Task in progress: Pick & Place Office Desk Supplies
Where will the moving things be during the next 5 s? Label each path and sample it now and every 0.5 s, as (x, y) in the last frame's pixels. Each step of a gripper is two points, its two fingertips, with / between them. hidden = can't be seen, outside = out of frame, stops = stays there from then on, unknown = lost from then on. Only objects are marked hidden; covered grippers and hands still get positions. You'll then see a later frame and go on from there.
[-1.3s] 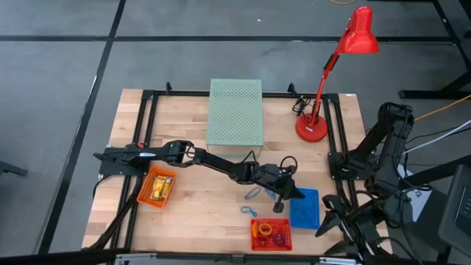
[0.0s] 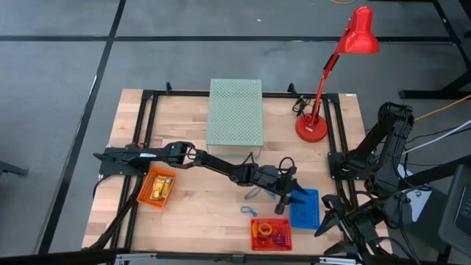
robot's left gripper: (308, 195)/(306, 203) (304, 208)/(300, 216) (248, 182)/(246, 190) (215, 180)/(215, 188) (214, 179)/(214, 187) (215, 184)/(214, 192) (215, 188)/(213, 196) stops
robot's right gripper: (325, 253)/(316, 236) (325, 256)/(316, 240) (286, 206)/(285, 190) (262, 170)/(265, 156) (250, 163)/(253, 151) (250, 174)/(253, 163) (254, 192)/(255, 181) (254, 196)/(255, 185) (257, 199)/(257, 193) (256, 199)/(256, 188) (255, 198)/(255, 188)

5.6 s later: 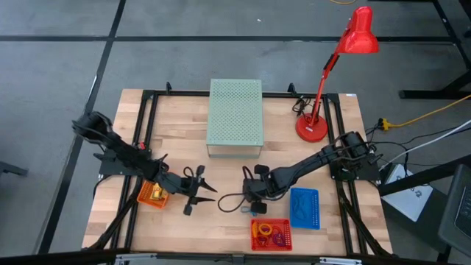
grey-blue rubber band: hidden (252, 177) hidden hidden hidden hidden hidden hidden (301, 211) stops
robot's left gripper: (218, 192)/(216, 200) (210, 193)/(208, 201) (210, 193)/(207, 201) (210, 193)/(207, 201) (210, 193)/(207, 201) (210, 193)/(207, 201) (210, 193)/(207, 201) (210, 193)/(207, 201) (210, 193)/(207, 201) (210, 188)/(208, 196) (193, 188)/(190, 196)
robot's right gripper: (251, 189)/(251, 189) (256, 178)/(256, 178) (299, 194)/(299, 194) (308, 206)/(309, 206) (304, 207)/(309, 201) (296, 206)/(301, 198) (275, 193)/(279, 185) (260, 201)/(263, 193) (248, 207)/(250, 198) (243, 216)/(244, 206) (243, 216)/(244, 207)

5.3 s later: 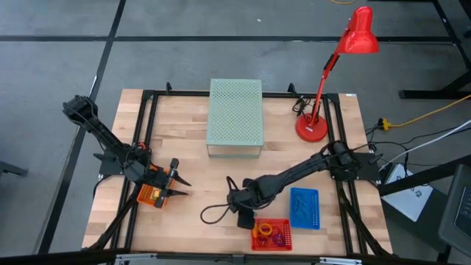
robot's right gripper: (241, 214)/(242, 205) (242, 216)/(244, 208) (243, 208)/(243, 207) (236, 191)/(236, 191) (290, 177)/(290, 177) (297, 198)/(297, 198) (299, 200)/(304, 195) (277, 191)/(284, 184) (268, 184)/(273, 177) (263, 190)/(268, 183) (261, 191)/(266, 183)

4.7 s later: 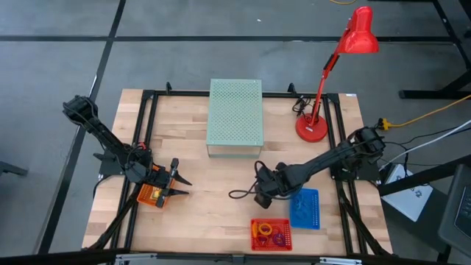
robot's right gripper: (263, 189)/(267, 182) (261, 190)/(266, 183) (260, 190)/(264, 185) (264, 190)/(267, 186) (262, 184)/(263, 184) (244, 179)/(244, 179) (243, 185)/(247, 175) (249, 180)/(255, 171) (248, 178)/(254, 170) (243, 182)/(248, 175) (245, 171)/(245, 170)

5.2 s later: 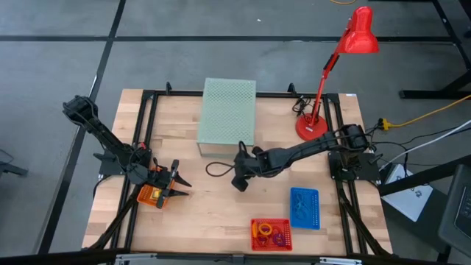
robot's right gripper: (239, 168)/(239, 168) (232, 173)/(232, 173) (237, 180)/(237, 180) (269, 188)/(269, 188) (295, 197)/(295, 197) (302, 199)/(302, 199) (300, 203)/(308, 198) (308, 196)/(317, 191) (304, 202)/(313, 197) (263, 201)/(269, 193) (241, 185)/(246, 177)

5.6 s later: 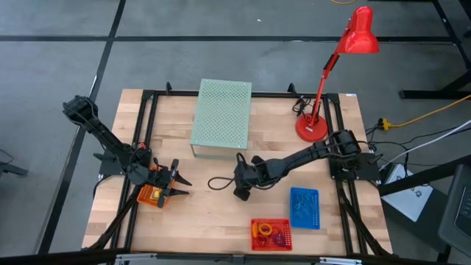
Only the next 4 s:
robot's left gripper: (192, 186)/(190, 193) (192, 186)/(190, 193) (192, 186)/(190, 193) (192, 186)/(190, 193) (192, 186)/(190, 193) (192, 186)/(190, 193) (192, 186)/(190, 193) (192, 188)/(189, 195) (203, 181)/(201, 189)
robot's right gripper: (240, 180)/(242, 176) (240, 185)/(240, 184) (256, 184)/(256, 184) (290, 193)/(290, 193) (298, 203)/(298, 203) (296, 205)/(299, 203) (292, 205)/(299, 200) (274, 199)/(279, 189) (258, 202)/(262, 191)

